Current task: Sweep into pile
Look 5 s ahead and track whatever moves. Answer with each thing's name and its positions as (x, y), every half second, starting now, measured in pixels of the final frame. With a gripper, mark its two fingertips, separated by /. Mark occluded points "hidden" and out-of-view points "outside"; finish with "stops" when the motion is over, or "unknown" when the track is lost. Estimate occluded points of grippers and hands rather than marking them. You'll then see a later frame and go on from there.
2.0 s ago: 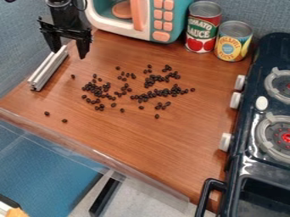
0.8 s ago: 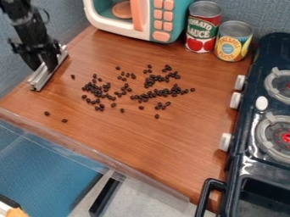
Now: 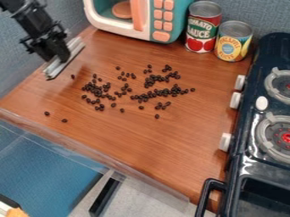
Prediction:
silver aluminium bar: (64, 58) (124, 48) (175, 56) (179, 71) (196, 87) (200, 88) (184, 88) (163, 88) (142, 88) (117, 87) (89, 86)
dark coffee beans: (132, 89) (132, 89) (132, 89) (132, 89) (132, 89) (132, 89) (127, 89) (120, 89) (114, 90) (100, 90) (82, 90)
black robot gripper: (50, 61)/(65, 62) (113, 49)/(128, 52) (166, 59)/(184, 61) (171, 79)/(190, 78) (188, 92)/(206, 92) (192, 93)/(209, 93) (176, 93)/(193, 93) (156, 93)/(172, 92) (135, 93)/(151, 92) (110, 92)/(126, 90) (81, 90)/(98, 87)

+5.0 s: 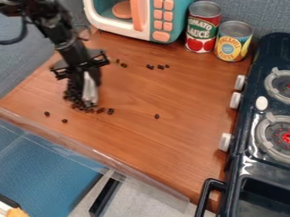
silver aluminium bar: (89, 86) (67, 85) (64, 87) (110, 74) (136, 75) (163, 76) (178, 76) (144, 68) (114, 68) (84, 71) (75, 66)
dark coffee beans: (82, 90) (59, 90) (55, 90) (55, 90) (55, 90) (55, 90) (55, 90) (55, 90) (54, 90) stops
black robot gripper: (81, 90)/(98, 87) (58, 90)/(75, 87) (54, 92)/(72, 89) (101, 79)/(118, 76) (128, 80)/(144, 78) (155, 81)/(171, 79) (171, 82)/(187, 80) (137, 73)/(153, 70) (106, 73)/(122, 70) (76, 76)/(92, 73) (67, 71)/(83, 68)

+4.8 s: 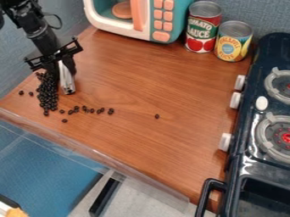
silver aluminium bar: (66, 72) (88, 55) (135, 72) (170, 91) (173, 101) (142, 102) (103, 98) (83, 94) (57, 91) (43, 93) (82, 86)
dark coffee beans: (53, 90) (53, 90) (53, 90) (53, 90) (53, 90) (52, 90) (52, 90) (51, 90) (40, 90) (33, 91) (32, 91)
black robot gripper: (58, 77)/(74, 75) (81, 62)/(97, 57) (129, 78)/(145, 74) (163, 98)/(181, 96) (163, 108)/(180, 108) (129, 109)/(146, 110) (90, 105)/(106, 106) (71, 100)/(88, 101) (45, 97)/(62, 98) (32, 99)/(49, 100) (70, 90)/(87, 90)

